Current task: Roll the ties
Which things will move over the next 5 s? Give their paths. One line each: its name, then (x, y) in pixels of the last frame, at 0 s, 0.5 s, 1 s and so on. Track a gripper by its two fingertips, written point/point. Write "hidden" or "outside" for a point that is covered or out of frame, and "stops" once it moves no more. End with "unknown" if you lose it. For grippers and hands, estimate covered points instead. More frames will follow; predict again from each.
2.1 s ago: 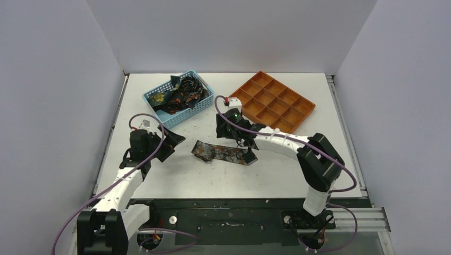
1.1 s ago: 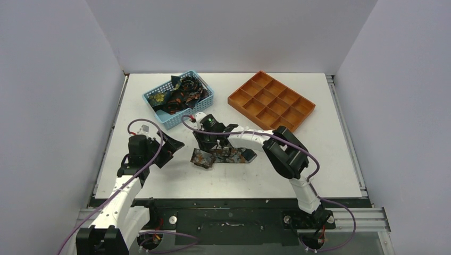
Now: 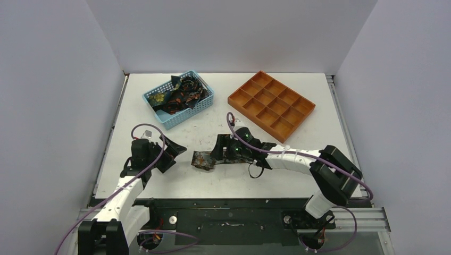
dark floral patterned tie: (221, 157) (221, 157) (218, 158) (216, 157) (215, 156) (214, 155) (215, 154) (216, 153) (216, 150) stops
robot's left gripper: (176, 160)/(186, 148) (176, 161)/(186, 149) (177, 163)/(186, 151) (178, 165)/(187, 153) (182, 162)/(191, 152) (181, 157)/(192, 149) (184, 156)/(193, 148) (184, 154)/(194, 147) (188, 155)/(197, 148) (191, 149)/(201, 144) (199, 152)/(202, 150)
robot's right gripper: (211, 155)/(223, 154) (206, 161)/(216, 160) (203, 160)/(209, 159) (201, 158)/(206, 156) (202, 157)/(208, 155) (203, 153)/(211, 152) (200, 157)/(206, 156) (207, 157)/(210, 157) (211, 154)/(213, 153) stops

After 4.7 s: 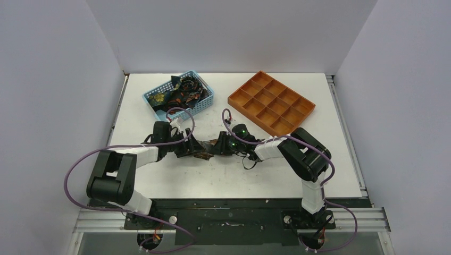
dark floral patterned tie: (214, 148) (214, 148) (213, 149) (213, 149) (214, 152) (214, 155) (213, 156) (211, 156) (207, 158) stops
robot's left gripper: (195, 152)/(203, 149) (200, 151)/(202, 150) (202, 151)/(204, 150) (202, 156)/(204, 155) (199, 152)/(201, 151) (196, 157)/(198, 156) (192, 154)/(195, 154) (187, 152)/(189, 152) (186, 150)/(188, 151) (193, 155)/(198, 159) (194, 153)/(209, 161)
robot's right gripper: (211, 152)/(213, 152) (211, 152)/(213, 152) (225, 145)/(230, 145) (230, 142)/(232, 141) (231, 155)/(233, 156) (229, 164)/(231, 164) (237, 165)/(242, 164) (245, 161)/(250, 161) (253, 160)/(258, 160) (257, 159)/(263, 159) (259, 158)/(265, 159)

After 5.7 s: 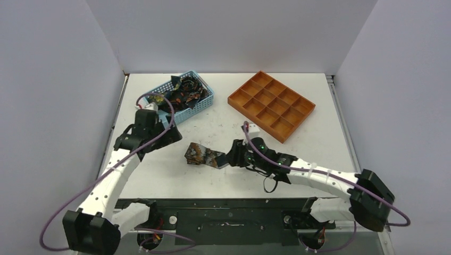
robot's left gripper: (163, 143)/(181, 136) (167, 148)/(177, 136) (168, 149)/(179, 137) (187, 154)/(198, 145) (182, 153)/(193, 145) (181, 162)/(191, 153) (190, 171)/(190, 171) (197, 171)/(197, 171) (199, 167)/(199, 167) (200, 167)/(200, 167) (197, 169)/(197, 169)
robot's right gripper: (225, 157)/(231, 156) (191, 149)/(195, 148) (203, 153)/(207, 153) (208, 155)/(212, 154) (208, 151)/(216, 150) (221, 125)/(231, 125) (202, 138)/(209, 136) (197, 145)/(204, 142) (197, 148)/(203, 146) (197, 149)/(204, 149) (210, 132)/(219, 132)

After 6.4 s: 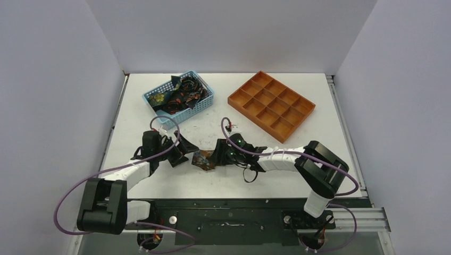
dark floral patterned tie: (209, 160) (210, 160) (211, 160) (212, 160) (213, 160) (214, 159) (215, 159) (216, 159) stops
robot's left gripper: (189, 157)/(198, 148) (196, 157)/(204, 149) (205, 157)/(209, 152) (200, 159)/(208, 152) (189, 162)/(197, 156) (195, 170)/(202, 166) (198, 171)/(204, 169) (204, 175)/(206, 174) (208, 173)/(209, 172) (212, 169)/(212, 169) (213, 168)/(213, 167)
robot's right gripper: (211, 158)/(218, 158) (215, 155)/(221, 156) (215, 154)/(221, 155) (218, 152)/(227, 152) (220, 137)/(223, 137) (226, 153)/(228, 153) (228, 160)/(234, 161) (230, 143)/(233, 143) (231, 159)/(233, 159) stops

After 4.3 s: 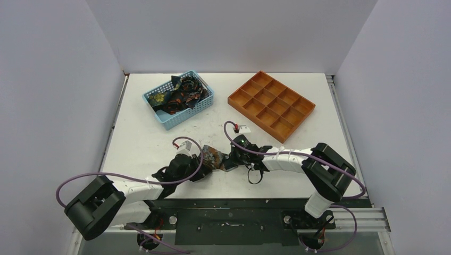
robot's left gripper: (211, 170)/(211, 170) (212, 168)/(213, 168) (212, 168)/(213, 167) (210, 168)/(211, 168) (212, 172)/(213, 171) (215, 171)/(216, 171) (219, 171)/(220, 171) (214, 173)/(215, 173) (193, 167)/(194, 166) (187, 169)/(189, 168) (178, 168)/(193, 160)
robot's right gripper: (231, 159)/(232, 159) (229, 161)/(230, 161) (228, 161)/(231, 161) (229, 149)/(236, 149) (227, 143)/(231, 142) (222, 156)/(225, 155) (221, 157)/(225, 156) (231, 147)/(237, 146) (231, 173)/(233, 172) (234, 159)/(236, 159) (242, 150)/(245, 150)

